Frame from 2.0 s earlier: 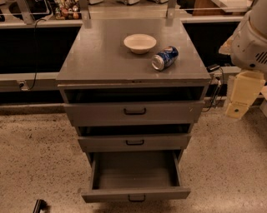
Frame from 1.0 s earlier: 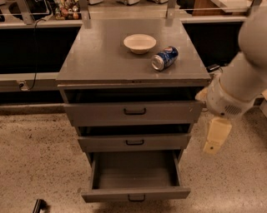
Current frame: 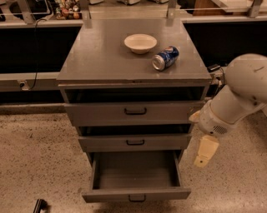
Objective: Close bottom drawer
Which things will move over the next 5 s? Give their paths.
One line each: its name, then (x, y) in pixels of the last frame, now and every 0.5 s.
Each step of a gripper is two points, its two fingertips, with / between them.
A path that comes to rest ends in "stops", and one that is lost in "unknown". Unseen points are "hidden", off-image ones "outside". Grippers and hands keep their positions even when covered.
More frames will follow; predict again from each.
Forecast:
robot gripper with yellow fingers: (189, 119)/(199, 167) (186, 131)/(192, 178) (182, 143)/(186, 189) (167, 153)/(173, 200) (161, 153)/(169, 200) (150, 164)/(159, 208) (138, 176)/(149, 211) (137, 178)/(148, 211) (138, 182)/(149, 211) (140, 186)/(149, 211) (142, 190)/(150, 211)

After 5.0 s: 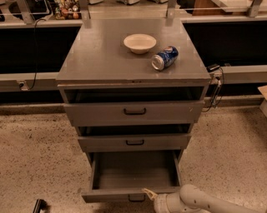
grey drawer with black handle: (136, 176) (136, 176) (136, 176) (136, 176) (136, 176) (136, 176) (136, 176) (136, 175) (136, 171) (135, 166) (135, 159)
robot gripper with yellow fingers: (142, 190)/(150, 211) (145, 197)/(152, 211) (148, 201)/(154, 211) (146, 209)/(148, 211) (146, 210)/(146, 211) (147, 206)/(147, 208) (149, 202)/(149, 204) (150, 197)/(150, 199) (150, 190)/(150, 192) (151, 180)/(151, 182) (152, 168)/(152, 171)

